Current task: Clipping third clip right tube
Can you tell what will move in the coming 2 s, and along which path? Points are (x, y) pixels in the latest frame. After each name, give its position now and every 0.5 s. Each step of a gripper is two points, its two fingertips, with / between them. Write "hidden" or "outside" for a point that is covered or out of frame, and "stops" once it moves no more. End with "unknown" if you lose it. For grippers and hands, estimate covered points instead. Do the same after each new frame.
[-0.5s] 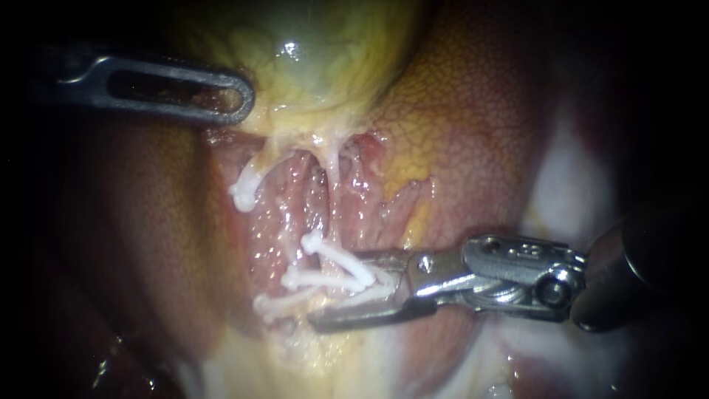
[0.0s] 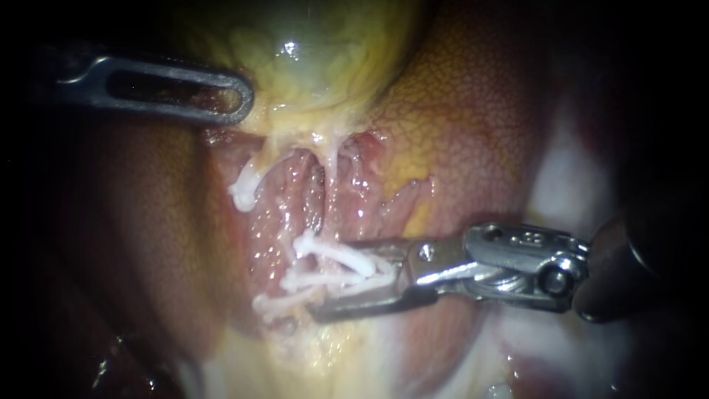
white surgical clip: (350, 272) (348, 234) (334, 202) (334, 176) (331, 164)
right gripper: (311, 314)/(301, 249) (301, 267)/(317, 209) (290, 231)/(300, 179) (287, 202)/(288, 151) (281, 179)/(280, 151)

